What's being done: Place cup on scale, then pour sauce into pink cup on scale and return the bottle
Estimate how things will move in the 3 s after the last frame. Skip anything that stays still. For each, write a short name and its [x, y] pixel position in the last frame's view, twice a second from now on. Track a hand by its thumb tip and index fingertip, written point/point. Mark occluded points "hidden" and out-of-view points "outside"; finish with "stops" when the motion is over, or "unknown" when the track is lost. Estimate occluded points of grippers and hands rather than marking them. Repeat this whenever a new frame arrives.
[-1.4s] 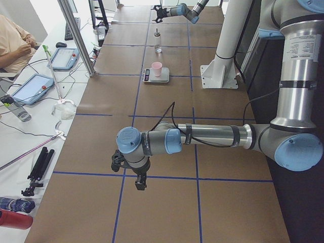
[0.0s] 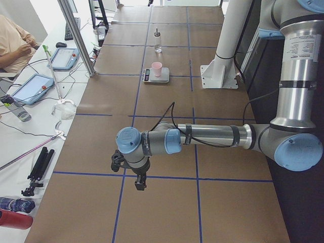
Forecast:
human hand on the left: [29, 45]/[31, 48] [31, 43]/[34, 46] [32, 41]/[37, 44] [32, 42]/[36, 45] [32, 43]/[35, 45] outside outside
human hand on the right: [28, 41]/[31, 46] [23, 37]/[22, 41] [18, 33]/[14, 37] [19, 34]/[17, 38] [21, 35]/[19, 40] outside outside

